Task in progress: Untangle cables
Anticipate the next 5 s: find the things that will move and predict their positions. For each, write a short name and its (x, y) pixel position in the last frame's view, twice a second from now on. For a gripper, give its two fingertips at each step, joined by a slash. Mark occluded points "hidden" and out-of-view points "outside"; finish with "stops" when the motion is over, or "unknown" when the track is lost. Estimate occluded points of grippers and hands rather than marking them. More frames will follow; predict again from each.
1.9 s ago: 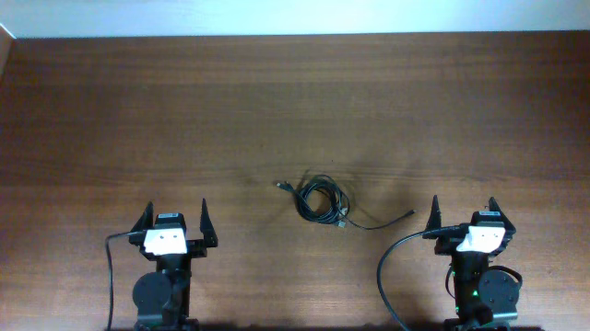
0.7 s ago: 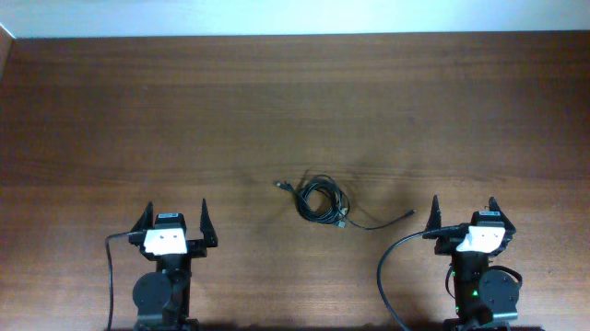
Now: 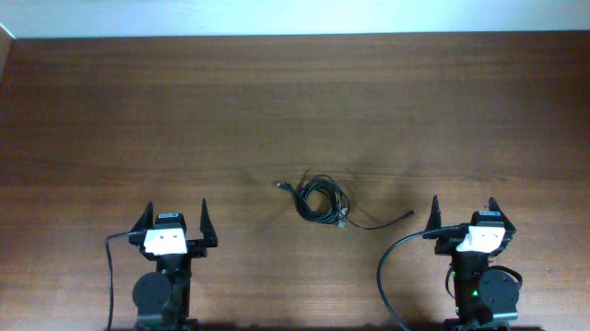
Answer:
black tangled cable bundle: (322, 200) (322, 200) (322, 200) (322, 200) (322, 200) (322, 200) (322, 200) (322, 200) (314, 192) (313, 188) (311, 185)
robot's left gripper: (152, 204)/(202, 200) (152, 204)/(202, 200) (152, 204)/(202, 200) (147, 199)/(198, 195) (135, 186)/(197, 193) (177, 148)/(225, 151) (233, 153)/(233, 153) (238, 151)/(238, 151) (236, 150)/(236, 150) (228, 141)/(229, 141) (226, 145)/(232, 144)
robot's right gripper: (438, 198)/(489, 199) (438, 198)/(489, 199) (438, 198)/(489, 199) (440, 195)/(492, 197) (428, 204)/(483, 189) (404, 195)/(447, 190) (342, 186)/(362, 184) (328, 191)/(351, 188) (326, 186)/(327, 186) (310, 164)/(331, 166) (315, 172)/(335, 166)

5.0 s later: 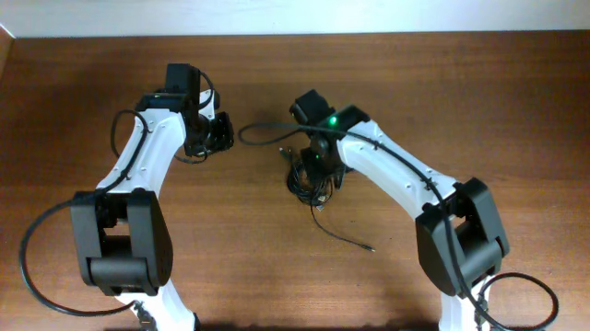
black tangled cable bundle: (311, 185) (319, 186) (327, 188) (326, 191) (324, 193) (322, 191) (314, 174) (299, 186) (309, 188) (306, 192) (304, 196)
robot's left gripper: (226, 145)/(232, 144) (226, 146)/(234, 144) (225, 147)/(235, 143) (221, 148)/(239, 142) (221, 148)/(240, 142) (219, 149)/(241, 141) (252, 140)/(262, 139) stops
robot's right gripper: (315, 172)/(335, 166) (320, 180)/(320, 180) (310, 186)/(320, 184) (298, 199)/(313, 194) (299, 198)/(308, 195) (306, 199)/(307, 199) (308, 159)/(309, 159) (293, 174)/(293, 174) (318, 177)/(318, 178) (337, 167)/(358, 172) (334, 172)/(363, 178)

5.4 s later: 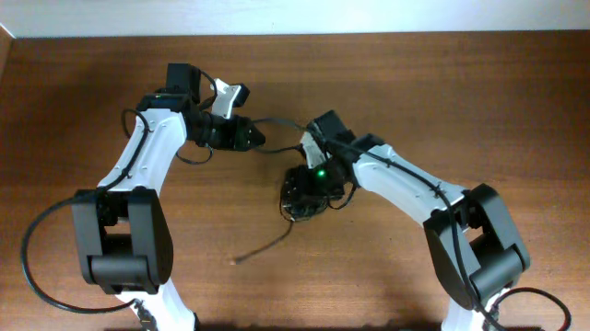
black tangled cable bundle: (301, 200) (303, 200) (303, 200) (304, 198) (296, 172) (296, 170) (296, 168) (295, 168) (293, 162) (292, 155) (297, 157)
robot's left gripper: (251, 139)/(264, 139) (257, 141)/(269, 141) (285, 177)/(301, 184) (291, 183)/(292, 184) (283, 160)/(283, 160) (288, 153)/(288, 153) (289, 152)/(289, 152) (289, 152)/(289, 152) (281, 143)/(281, 143) (284, 144)/(284, 144) (291, 146)/(291, 146)
robot's right gripper: (283, 197)/(309, 196) (348, 172)/(377, 183) (355, 171)/(392, 182) (355, 171)/(392, 182) (349, 169)/(384, 181) (322, 154)/(323, 155) (308, 167)/(309, 167) (300, 170)/(307, 172) (315, 170)/(326, 172) (301, 161)/(306, 160) (304, 154)/(317, 151)

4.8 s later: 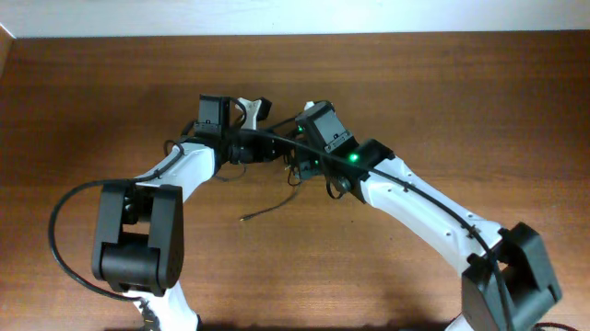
black tangled cable bundle: (297, 156) (298, 157) (299, 157) (300, 159) (303, 163) (305, 165) (305, 163) (303, 159) (305, 163) (308, 164) (311, 164)
robot's right gripper: (303, 152)/(316, 149) (305, 157)/(317, 155) (310, 153)/(310, 153) (336, 160)/(336, 160) (323, 166)/(339, 166) (323, 179)/(336, 179) (302, 161)/(314, 162) (308, 161)/(308, 161) (328, 172)/(328, 172) (314, 164)/(332, 163) (316, 165)/(323, 165)

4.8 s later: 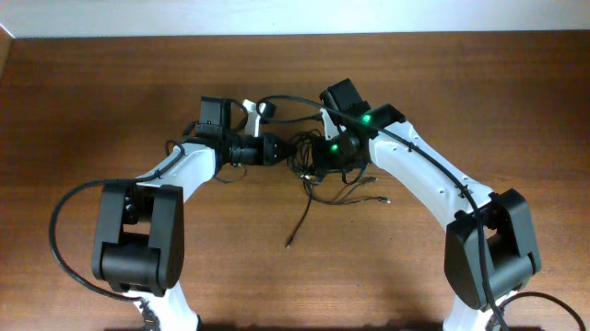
black tangled cable bundle: (311, 164) (313, 165) (308, 163) (301, 165) (301, 165) (304, 165) (313, 155) (325, 166) (329, 181) (324, 178) (318, 177)
robot's left gripper: (295, 150)/(295, 150) (299, 150)/(299, 150) (296, 151)/(296, 151) (271, 155)/(271, 155) (262, 161)/(289, 151) (289, 138)/(319, 145) (303, 158)/(307, 159) (320, 146)/(324, 147) (318, 173)/(335, 180) (298, 155)/(308, 158) (302, 142)/(310, 145)
robot's right gripper: (316, 165)/(322, 165) (322, 162)/(328, 162) (312, 159)/(313, 159) (332, 167)/(332, 167) (336, 162)/(356, 164) (390, 148)/(425, 166) (390, 148)/(425, 166) (390, 148)/(425, 166) (364, 146)/(390, 167) (364, 145)/(395, 167) (364, 146)/(395, 168)

